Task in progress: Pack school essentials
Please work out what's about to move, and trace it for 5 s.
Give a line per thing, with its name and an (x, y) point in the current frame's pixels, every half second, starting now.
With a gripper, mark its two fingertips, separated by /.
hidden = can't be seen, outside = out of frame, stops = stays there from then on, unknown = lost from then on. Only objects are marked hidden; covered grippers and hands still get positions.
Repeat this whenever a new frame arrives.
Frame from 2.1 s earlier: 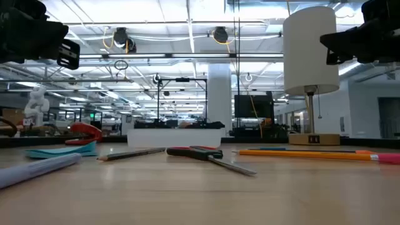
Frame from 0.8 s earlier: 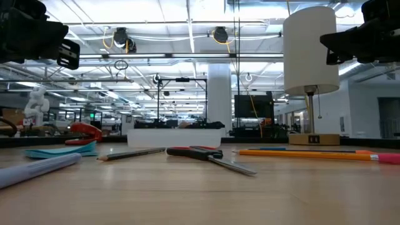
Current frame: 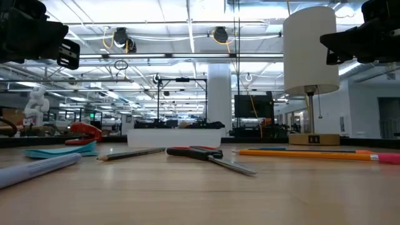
robot's left gripper: (63, 28)/(59, 26) (63, 28)/(59, 26) (64, 28)/(59, 26) (69, 30)/(65, 28) (72, 30)/(68, 28) (72, 30)/(68, 28) (84, 37)/(81, 36) (83, 37)/(80, 35) (83, 38)/(80, 36) outside outside
robot's right gripper: (324, 43)/(324, 43) (324, 43)/(324, 43) (324, 43)/(324, 43) (324, 43)/(324, 43) (324, 42)/(324, 42) (319, 40)/(319, 40) outside outside outside outside (287, 13)/(287, 13)

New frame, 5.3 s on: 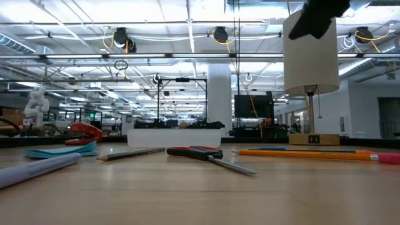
dark pencil with orange eraser cap: (310, 151) (310, 151) (310, 151) (310, 151) (309, 151) (308, 151) (308, 151) (308, 151) (287, 120) (262, 92) (217, 77)
robot's left gripper: outside (152, 8)/(150, 6) (152, 8)/(150, 6) (152, 8)/(151, 5) (152, 8)/(151, 5) (152, 7)/(151, 5) (152, 7)/(151, 5) (155, 3)/(154, 1) (157, 1)/outside (157, 1)/outside (149, 8)/(147, 6)
robot's right gripper: (292, 36)/(292, 36) (315, 66)/(315, 66) (337, 110)/(332, 111) (339, 138)/(326, 136) (331, 150)/(323, 148) (328, 150)/(327, 150) (330, 151)/(326, 150) (339, 159)/(337, 158) (333, 141)/(332, 141) (281, 87)/(281, 87) (232, 65)/(232, 65)

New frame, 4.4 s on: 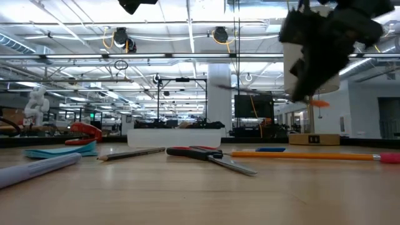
dark pencil with orange eraser cap: (271, 94) (226, 80) (188, 76) (179, 104) (177, 111) (176, 125) (177, 141) stops
robot's left gripper: (157, 1)/outside (151, 7)/(149, 5) (147, 8)/(145, 5) (146, 9)/(144, 7) (147, 8)/(145, 6) (147, 7)/(145, 5) (149, 5)/(147, 3) (149, 5)/(147, 3) (149, 5)/(147, 3) (172, 21)/(171, 18) (166, 107)/(167, 106)
robot's right gripper: (294, 98)/(294, 98) (241, 64)/(241, 65) (205, 79)/(205, 79) (196, 108)/(196, 108) (191, 118)/(191, 117) (199, 125)/(199, 125) (198, 131)/(198, 131) (205, 114)/(205, 113) (240, 63)/(238, 65) (297, 55)/(290, 60) (302, 56)/(295, 61)

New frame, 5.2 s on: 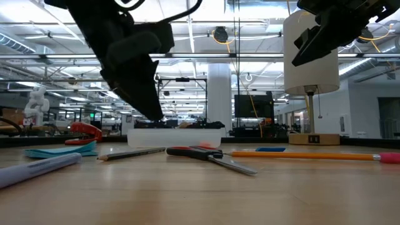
plain black pencil: (132, 154) (132, 154) (132, 154) (131, 154) (130, 154) (132, 147) (152, 117) (167, 101) (175, 101) (175, 112) hidden
robot's left gripper: (156, 120)/(162, 120) (140, 136)/(151, 134) (135, 136)/(146, 135) (130, 161)/(140, 161) (131, 162)/(135, 162) (135, 156)/(137, 156) (150, 111)/(150, 110) (163, 95)/(164, 95) (175, 96)/(175, 97) (169, 116)/(169, 116) (170, 116)/(170, 117)

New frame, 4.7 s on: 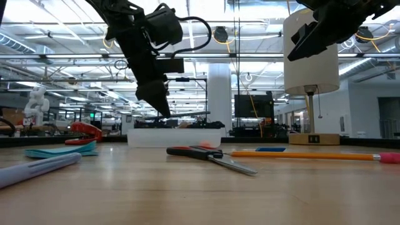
yellow pencil with pink eraser cap: (314, 156) (314, 156) (314, 156) (314, 156) (314, 156) (314, 156) (314, 156) (314, 156) (312, 155) (306, 145) (298, 130)
robot's left gripper: (170, 116)/(170, 117) (168, 117)/(168, 118) (169, 117)/(170, 119) (168, 111)/(169, 112) (168, 102)/(168, 102) (168, 98)/(169, 98) stops
robot's right gripper: (298, 51)/(291, 56) (298, 51)/(291, 56) (298, 51)/(291, 56) (303, 64)/(295, 70) (313, 109)/(302, 112) (346, 121)/(326, 125) (354, 129)/(337, 129) (347, 157)/(333, 154) (346, 162)/(341, 160) (347, 166)/(346, 165) (326, 136)/(325, 136)

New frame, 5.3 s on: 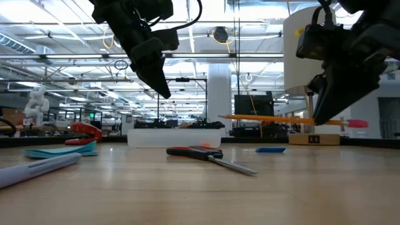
yellow pencil with pink eraser cap: (293, 120) (286, 111) (278, 102) (273, 98) (270, 95) (268, 94) (262, 88) (243, 74) (200, 82) (182, 106) (178, 120)
robot's left gripper: (169, 97)/(170, 97) (203, 59)/(203, 53) (216, 50)/(216, 41) (237, 83)/(239, 80) (238, 97)/(241, 97) (239, 97)/(240, 97) (238, 96)/(238, 96) (215, 70)/(215, 70) (177, 75)/(177, 75) (158, 106)/(158, 106) (160, 112)/(160, 112)
robot's right gripper: (317, 120)/(317, 121) (307, 104)/(306, 105) (300, 101)/(299, 101) (294, 98)/(294, 99) (291, 96)/(290, 96) (290, 96)/(290, 96) (291, 84)/(286, 87) (315, 20)/(302, 36) (330, 12)/(312, 30) (333, 17)/(315, 35) (332, 12)/(313, 30)

